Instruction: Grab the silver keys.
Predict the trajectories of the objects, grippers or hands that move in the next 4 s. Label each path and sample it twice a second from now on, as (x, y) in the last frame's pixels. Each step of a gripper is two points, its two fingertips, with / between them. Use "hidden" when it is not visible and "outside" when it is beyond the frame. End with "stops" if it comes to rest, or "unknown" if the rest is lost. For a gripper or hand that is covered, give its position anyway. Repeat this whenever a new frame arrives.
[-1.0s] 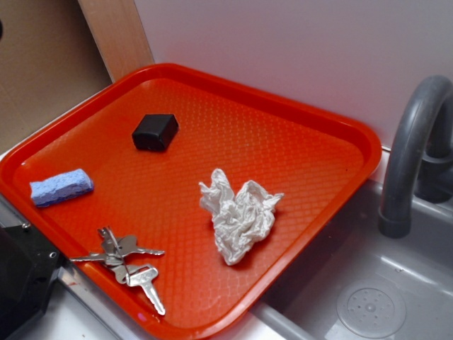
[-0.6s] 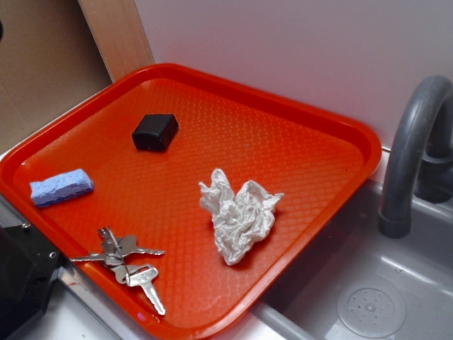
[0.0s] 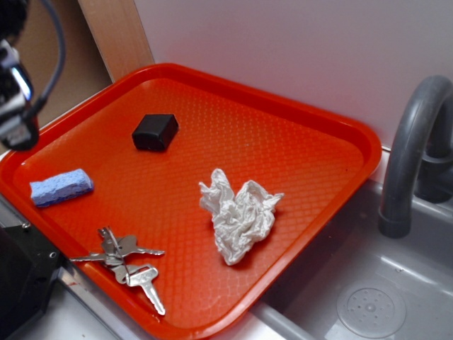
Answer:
silver keys: (123, 262) (123, 262) (123, 262) (123, 262) (125, 262) (125, 263) (127, 260) (137, 220) (156, 125)
robot's right gripper: (31, 96)/(35, 130) (85, 112)/(54, 158) (117, 174)/(61, 213) (139, 219)/(80, 250) (153, 235)/(101, 274) (118, 260)/(69, 293) (121, 271)/(100, 286) (133, 209)/(121, 221) (142, 27)/(140, 34)

